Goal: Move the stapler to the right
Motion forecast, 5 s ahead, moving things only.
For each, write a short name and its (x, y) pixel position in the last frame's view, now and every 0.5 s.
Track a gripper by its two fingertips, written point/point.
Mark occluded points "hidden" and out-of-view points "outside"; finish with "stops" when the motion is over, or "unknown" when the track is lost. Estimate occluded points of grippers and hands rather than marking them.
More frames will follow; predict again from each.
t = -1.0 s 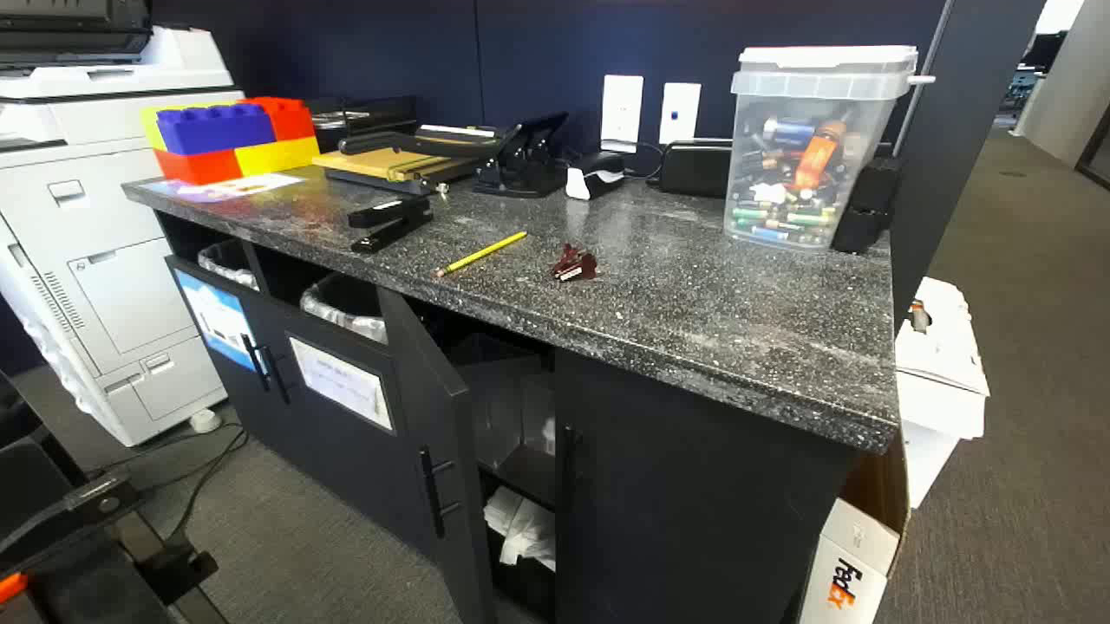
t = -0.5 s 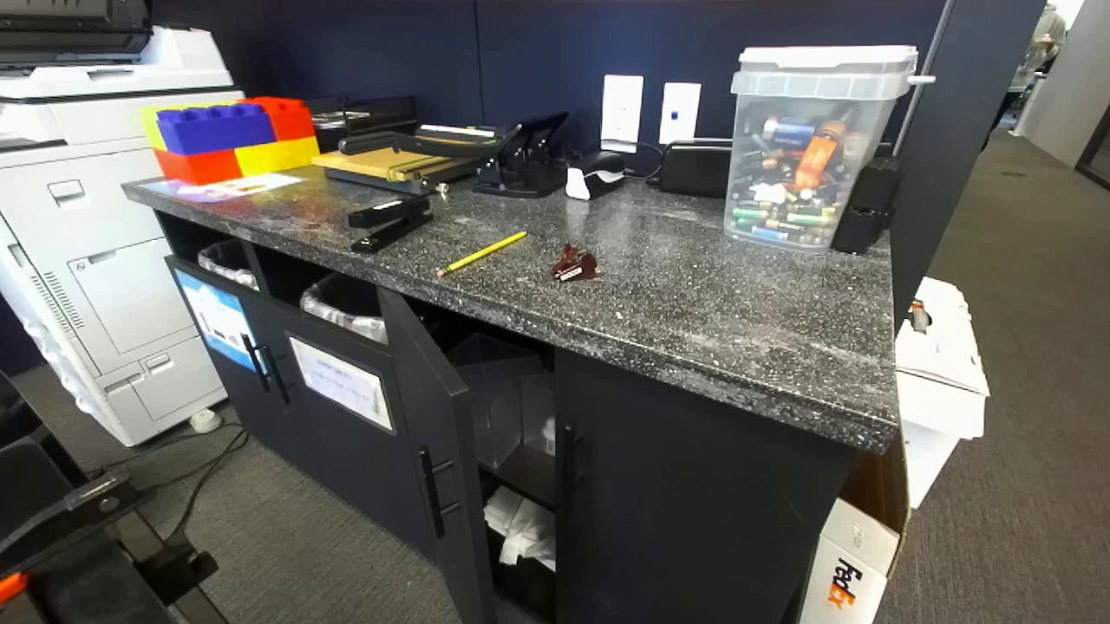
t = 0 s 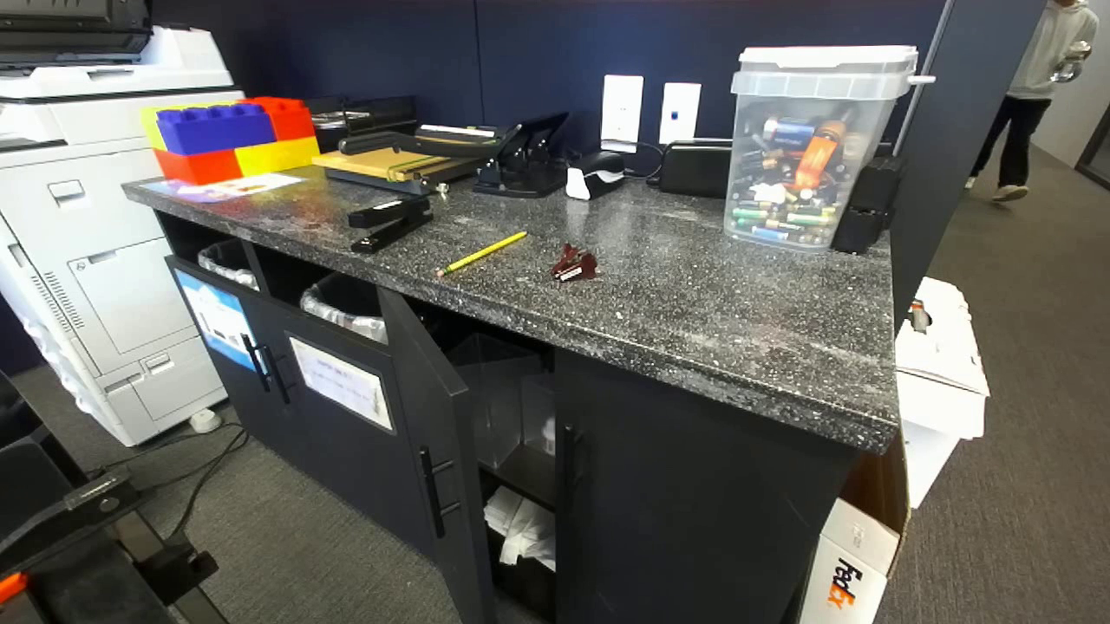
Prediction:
black stapler: (390, 222) (390, 222) (390, 222) (390, 222) (390, 222) (390, 222) (393, 222) (402, 212) (401, 166) (558, 147) (684, 185)
gripper: outside outside outside (295, 121)/(248, 107) (331, 188)/(293, 171) (368, 213)/(334, 195) (398, 230)/(374, 216) (392, 232)/(382, 226) (393, 161)/(383, 156) (538, 140)/(525, 135) (684, 182)/(666, 175)

